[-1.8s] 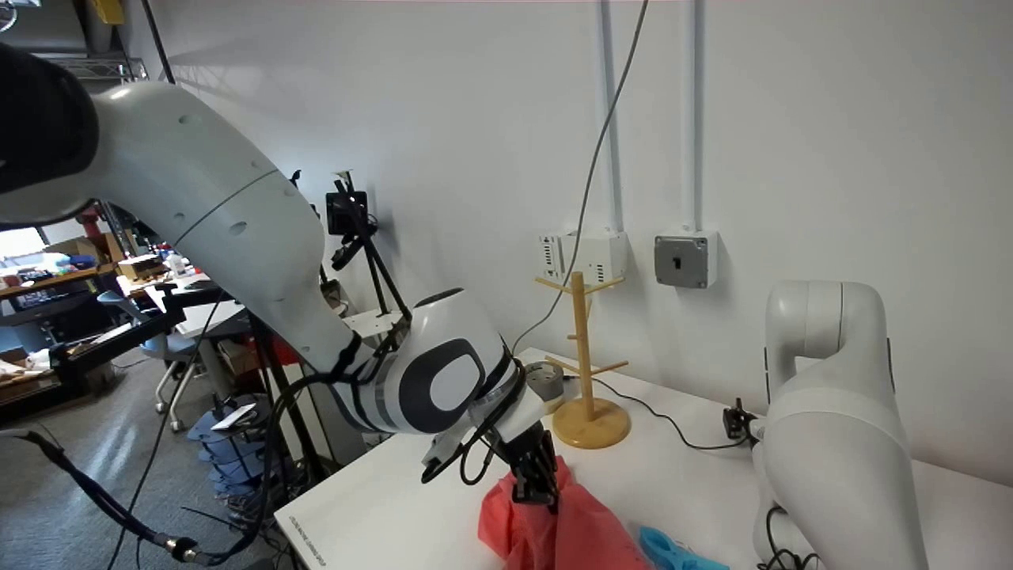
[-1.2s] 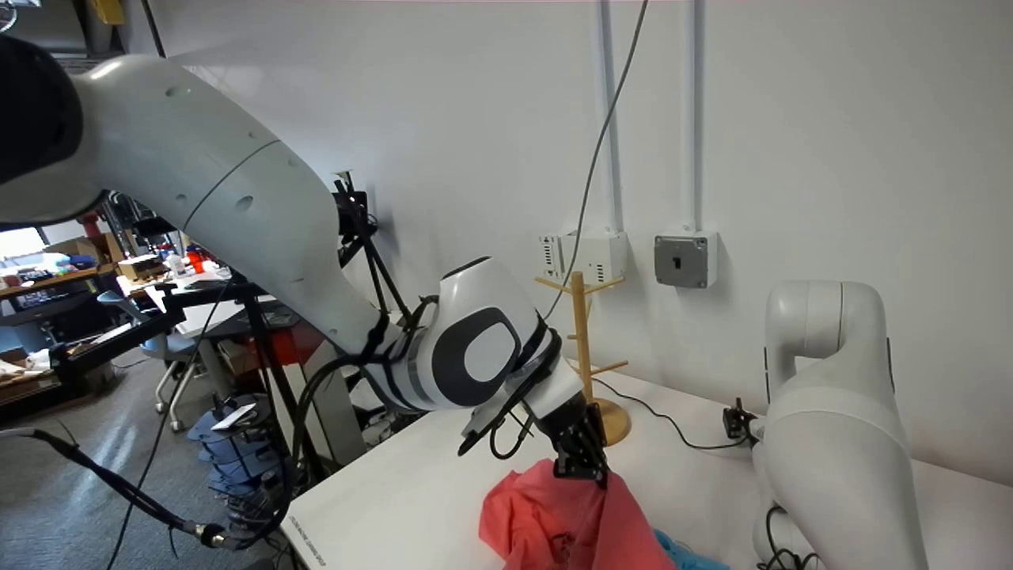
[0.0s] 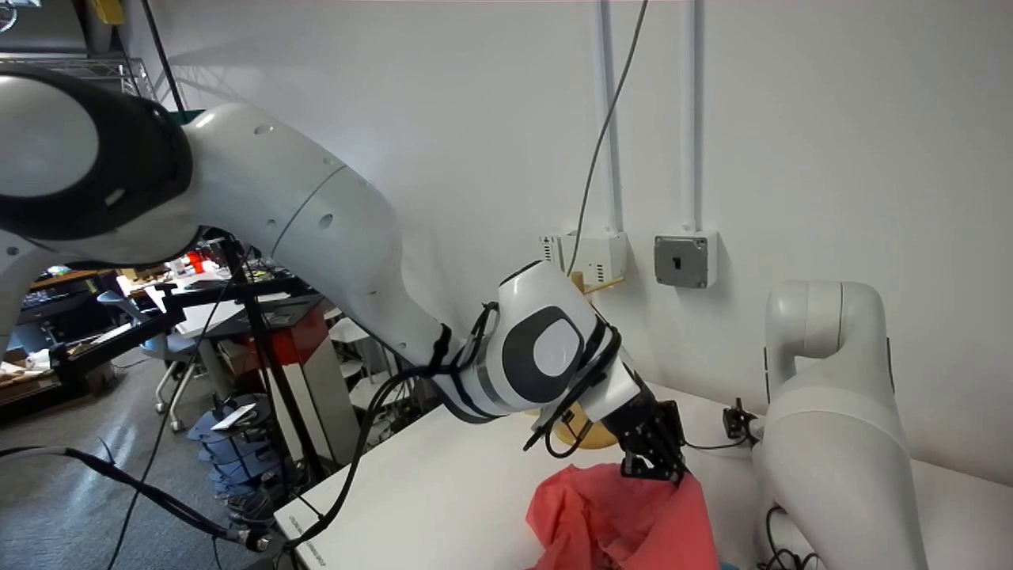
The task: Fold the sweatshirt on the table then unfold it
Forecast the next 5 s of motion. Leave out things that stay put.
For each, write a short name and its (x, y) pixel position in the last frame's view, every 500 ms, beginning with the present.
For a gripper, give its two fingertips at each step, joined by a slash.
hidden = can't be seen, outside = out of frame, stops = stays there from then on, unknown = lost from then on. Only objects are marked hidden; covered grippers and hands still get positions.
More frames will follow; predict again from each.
gripper: (687, 487)/(688, 485) (710, 492)/(710, 490) (713, 504)/(725, 472) (664, 496)/(685, 445) (593, 495)/(611, 449) (581, 490)/(595, 443) (580, 487)/(595, 440) (569, 494)/(584, 447) (546, 482)/(562, 440) (563, 482)/(578, 440) (586, 488)/(596, 455)

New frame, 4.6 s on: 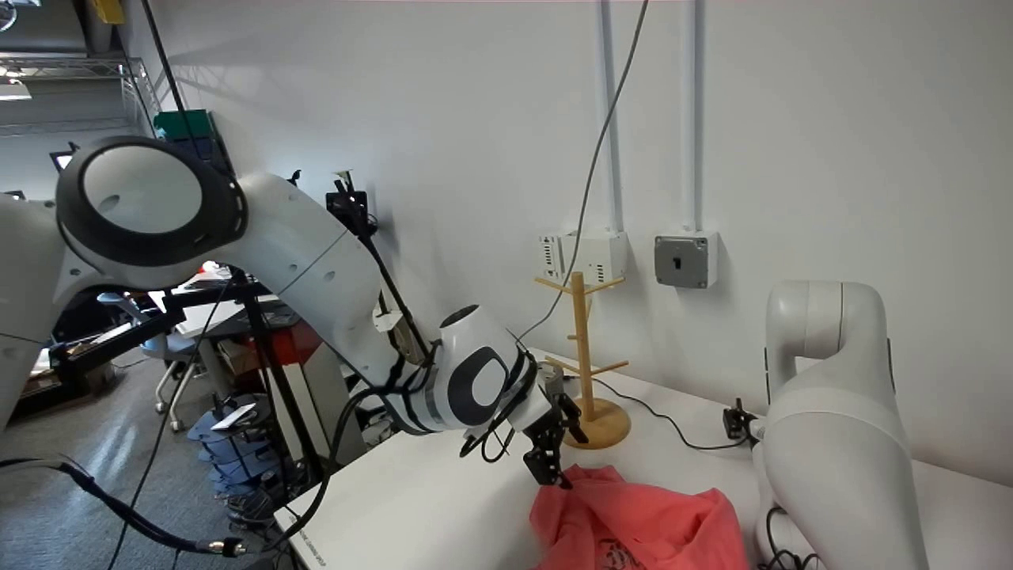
gripper: (568, 485)/(582, 443) (589, 486)/(598, 458) (603, 460)/(603, 457) (612, 420)/(612, 420) (616, 422)/(616, 422) (626, 416)/(627, 415) (623, 402)/(623, 402) (598, 396)/(598, 395) (584, 416)/(584, 416) (588, 466)/(588, 466) (609, 533)/(609, 533)

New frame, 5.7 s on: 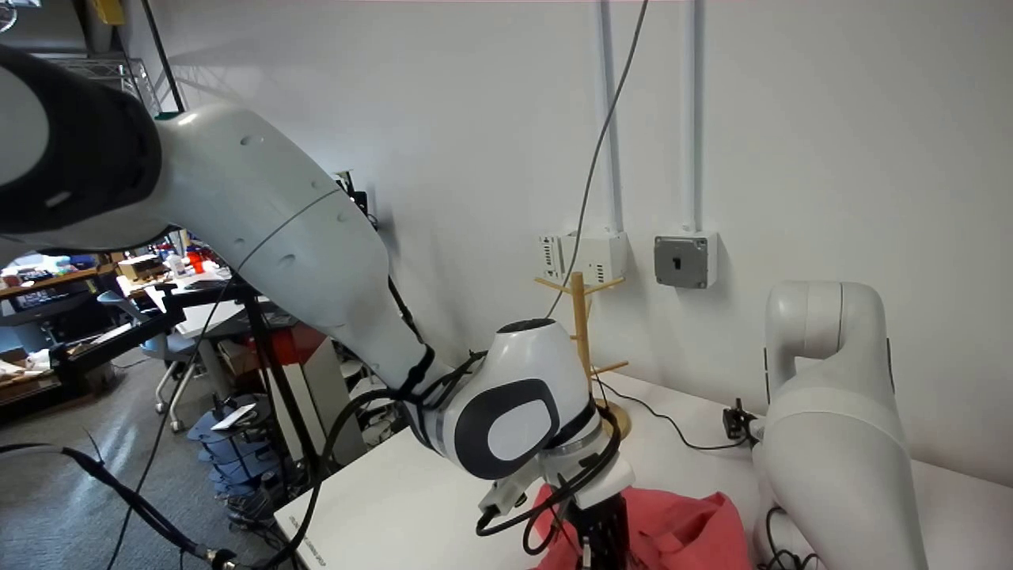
red sweatshirt: (638, 540) (638, 540) (638, 540) (638, 540) (609, 543) (559, 539) (513, 530) (493, 524) stops
gripper: outside outside outside outside outside outside (444, 566)/(444, 566) (433, 540)/(433, 539) (448, 536)/(448, 536) (467, 518)/(471, 506) (474, 508)/(479, 475)

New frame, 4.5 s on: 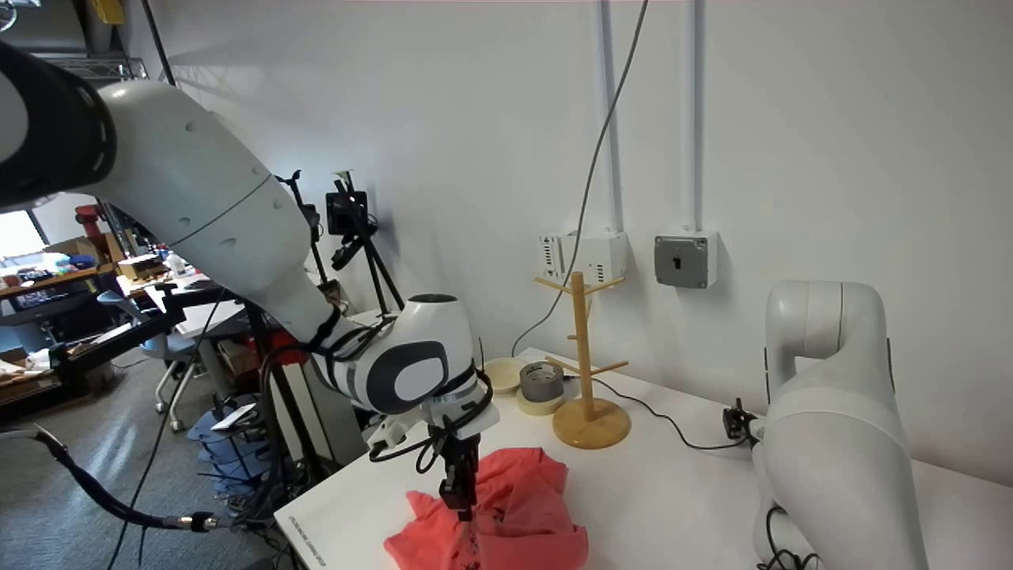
red sweatshirt: (492, 523) (492, 523) (492, 523) (492, 523) (492, 523) (492, 523) (492, 523) (492, 524) (496, 524) (511, 523) (531, 523)
gripper: (467, 518)/(471, 505) (475, 506)/(480, 471) (493, 480)/(493, 442) (525, 481)/(529, 442) (532, 484)/(538, 446) (534, 476)/(540, 439) (530, 497)/(542, 462) (535, 500)/(541, 484) (547, 486)/(547, 485) (596, 458)/(596, 457) (651, 470)/(651, 466)

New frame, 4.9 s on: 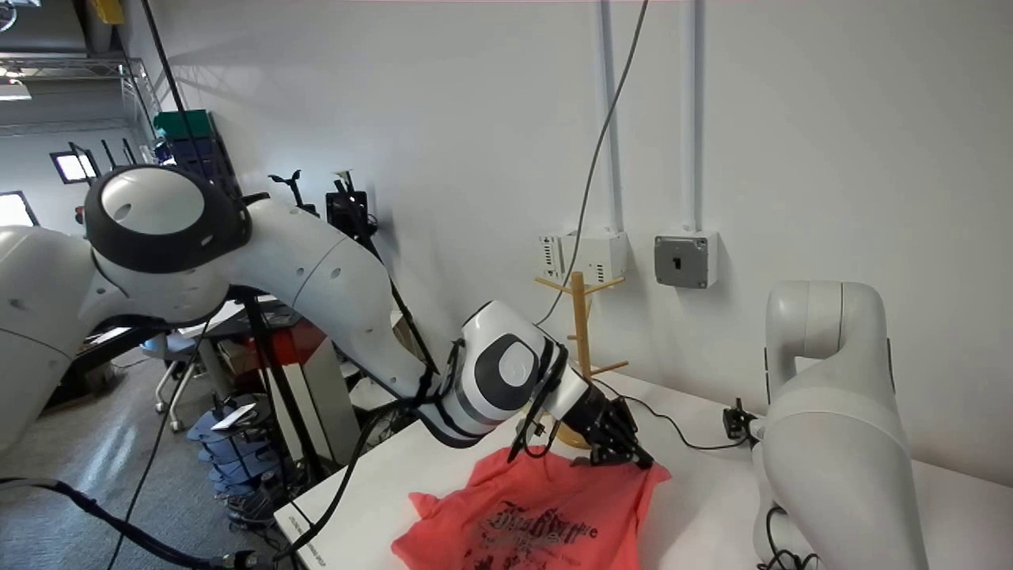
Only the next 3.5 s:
gripper: (647, 465)/(647, 464) (646, 485)/(652, 457) (627, 477)/(637, 437) (603, 459)/(609, 423) (561, 457)/(557, 417) (528, 463)/(522, 414) (499, 458)/(495, 407) (499, 459)/(494, 407)

